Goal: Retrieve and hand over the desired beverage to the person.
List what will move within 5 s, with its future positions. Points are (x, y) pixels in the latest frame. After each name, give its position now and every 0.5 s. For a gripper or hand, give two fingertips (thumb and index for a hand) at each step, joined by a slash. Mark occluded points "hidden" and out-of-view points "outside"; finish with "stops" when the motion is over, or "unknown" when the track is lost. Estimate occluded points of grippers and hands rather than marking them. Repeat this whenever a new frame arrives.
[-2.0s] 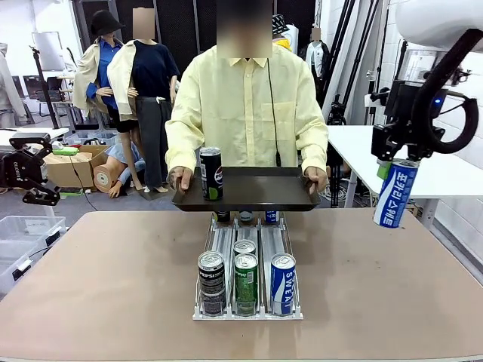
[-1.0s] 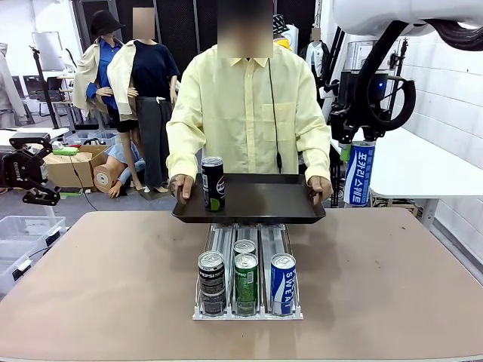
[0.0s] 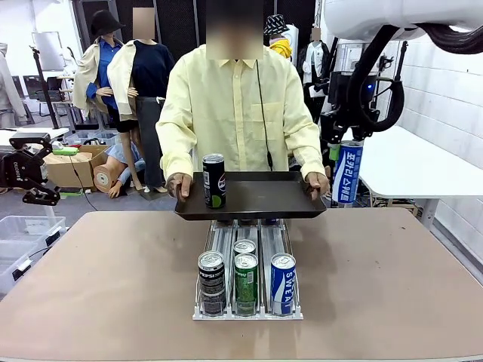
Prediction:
blue Pocari Sweat can: (347, 173) (321, 176) (306, 171) (295, 173) (291, 180) (291, 187) stops
robot's right gripper: (354, 156)/(335, 159) (327, 160)/(310, 164) (311, 154)/(295, 158) (298, 158)/(283, 163) (295, 164)/(280, 169) (295, 173)/(280, 178) (295, 173)/(280, 177) (295, 172)/(280, 177) (299, 166)/(276, 174) (302, 159)/(277, 166) (309, 150)/(283, 158)

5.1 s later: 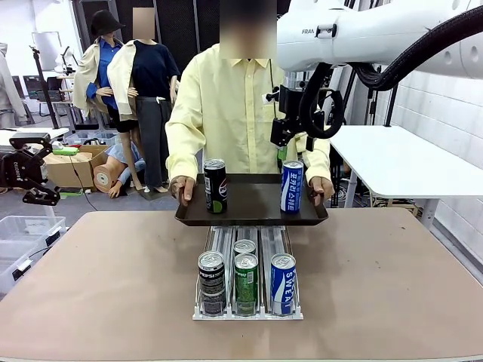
blue Pocari Sweat can: (291, 187) (291, 186) (291, 185) (290, 176) (291, 155) (306, 140) (321, 125) (337, 115) (355, 121) (374, 128) (386, 132)
black serving tray: (251, 200) (251, 199) (251, 198) (251, 190) (254, 168) (278, 154) (303, 140) (327, 130) (351, 137) (375, 144) (389, 149)
black Pepsi can: (216, 186) (216, 185) (217, 184) (216, 175) (223, 153) (257, 141) (291, 129) (324, 121) (354, 128) (384, 134) (401, 139)
hand on the left: (187, 199)/(179, 202) (188, 198)/(180, 201) (188, 198)/(180, 200) (188, 189)/(180, 192) (198, 168)/(191, 172) (234, 157)/(229, 161) (271, 146)/(267, 150) (308, 137)/(305, 143) (345, 142)/(344, 147) (382, 147)/(384, 151) (402, 150)/(404, 155)
hand on the right: (316, 190)/(317, 204) (316, 189)/(317, 204) (316, 189)/(316, 203) (315, 181)/(315, 195) (311, 160)/(313, 173) (313, 143)/(315, 153) (315, 126)/(318, 133) (320, 114)/(324, 118) (341, 121)/(345, 126) (362, 129)/(366, 133) (375, 134)/(379, 138)
robot's right gripper: (309, 150)/(283, 158) (308, 150)/(282, 158) (308, 150)/(282, 158) (319, 137)/(291, 140) (353, 137)/(325, 125) (384, 155)/(370, 129) (391, 174)/(393, 141) (402, 187)/(406, 153) stops

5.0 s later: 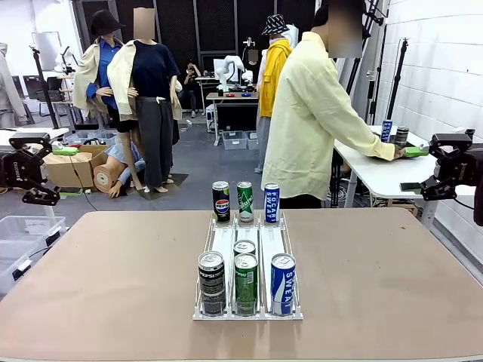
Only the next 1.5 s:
hand on the left: (402, 150)/(404, 155) (404, 152)/(405, 157) (401, 152)/(402, 158) (381, 148)/(381, 154)
hand on the right: (375, 134)/(379, 138) (377, 135)/(380, 139) (372, 135)/(376, 139) (357, 132)/(360, 135)

